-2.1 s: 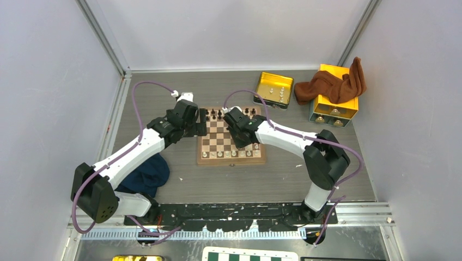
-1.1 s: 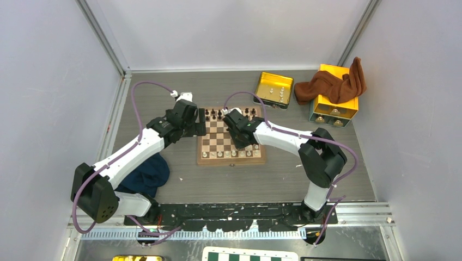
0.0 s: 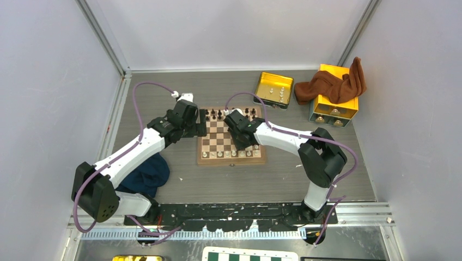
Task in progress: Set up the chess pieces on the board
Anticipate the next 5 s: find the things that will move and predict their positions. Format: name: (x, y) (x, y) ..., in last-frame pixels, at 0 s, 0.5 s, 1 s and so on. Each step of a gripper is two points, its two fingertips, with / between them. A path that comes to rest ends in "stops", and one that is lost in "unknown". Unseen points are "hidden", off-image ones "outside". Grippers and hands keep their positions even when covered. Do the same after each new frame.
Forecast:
robot's right gripper: (240, 146)/(244, 145) (237, 140)/(241, 138) (234, 106)/(255, 102) (258, 85)/(275, 86) (265, 84)/(276, 85) (271, 85)/(280, 86) (268, 86)/(275, 87) (270, 87)/(276, 88) (272, 89)/(274, 90) (272, 89)/(273, 90) (273, 86)/(275, 86)

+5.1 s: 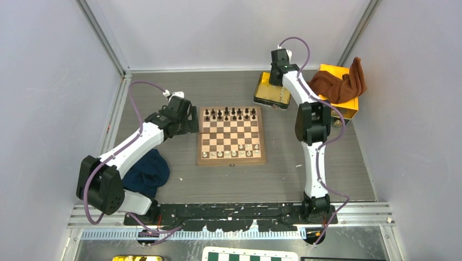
robot's right gripper: (274, 84)/(275, 84) (256, 92)/(258, 91) (239, 119)/(240, 119) (232, 132)/(234, 132) (230, 139)/(231, 139) (233, 144)/(234, 144) (232, 144)/(234, 143) (232, 144)/(234, 144) (232, 145)/(234, 144) (231, 144)/(235, 143) (225, 125)/(231, 123)

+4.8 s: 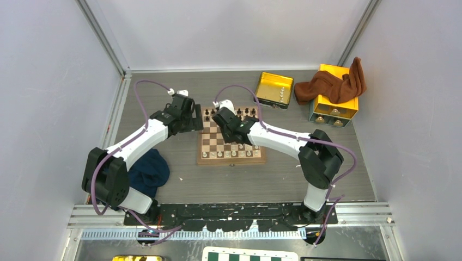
robot's right gripper: (228, 136)/(232, 135) (242, 89)/(254, 88) (273, 90)/(284, 91) (278, 90)/(287, 92) (279, 92)/(286, 93) (281, 94)/(283, 94) (282, 94)/(283, 94) (278, 86)/(279, 86) (247, 97)/(249, 97) (230, 127)/(232, 126) (226, 138)/(227, 137)

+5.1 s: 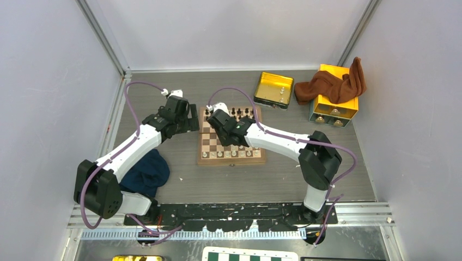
robot's right gripper: (226, 139)/(227, 138) (225, 144)/(226, 143) (225, 145)/(226, 145) (225, 146)/(226, 145) (225, 146)/(227, 145) (226, 147)/(228, 146) (226, 148)/(230, 147) (226, 148)/(230, 146) (222, 142)/(226, 140) (232, 112)/(242, 110) (267, 90)/(278, 91)

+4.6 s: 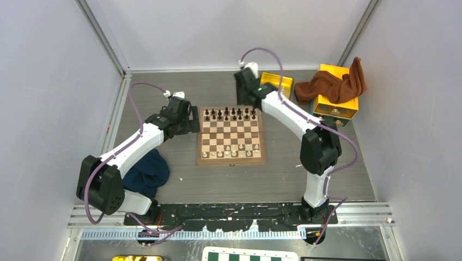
robot's right gripper: (242, 100)/(252, 100) (271, 93)/(281, 94) (279, 86)/(289, 88) (280, 90)/(287, 92) (283, 90)/(286, 91) (283, 90)/(284, 91) (282, 89)/(283, 89) (275, 87)/(277, 87) (240, 101)/(242, 100) (219, 130)/(220, 129) (223, 144)/(224, 143)

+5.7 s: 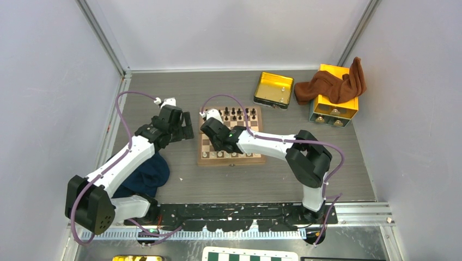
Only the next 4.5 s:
robot's right gripper: (218, 143)/(219, 142) (218, 145)/(219, 144) (218, 145)/(219, 145) (217, 146)/(220, 144) (216, 144)/(219, 142) (208, 126)/(215, 123) (252, 84)/(262, 84) (272, 83)/(283, 85) (279, 81)/(289, 83) (278, 85)/(286, 87)

